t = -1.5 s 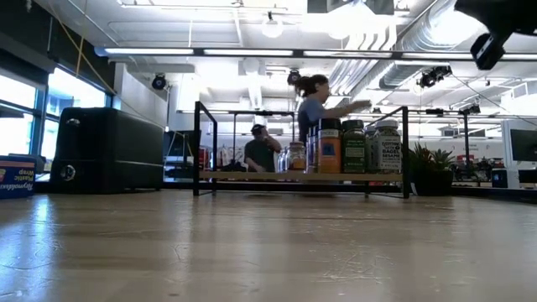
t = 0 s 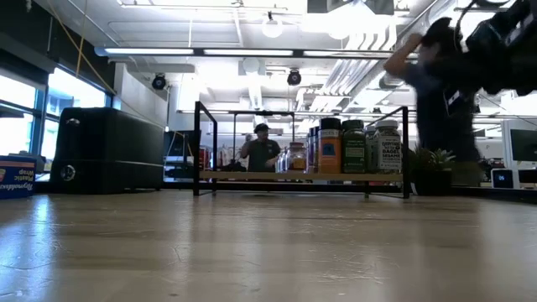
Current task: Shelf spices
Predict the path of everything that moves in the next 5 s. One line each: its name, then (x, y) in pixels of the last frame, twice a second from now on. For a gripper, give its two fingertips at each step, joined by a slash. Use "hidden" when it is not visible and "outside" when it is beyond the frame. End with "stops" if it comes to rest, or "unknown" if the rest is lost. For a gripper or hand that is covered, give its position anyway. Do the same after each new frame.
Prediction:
robot's left gripper: outside outside (178, 15)/(177, 10) (135, 11)/(133, 5) (145, 40)/(143, 36) (148, 86)/(146, 84) (143, 76)/(140, 73) (130, 65)/(124, 61) stops
robot's right gripper: (423, 65)/(423, 65) (424, 79)/(424, 79) (424, 79)/(424, 79) (424, 79)/(424, 79) (424, 79)/(424, 79) (424, 79)/(424, 79) (425, 76)/(425, 76) (459, 52)/(459, 52) stops

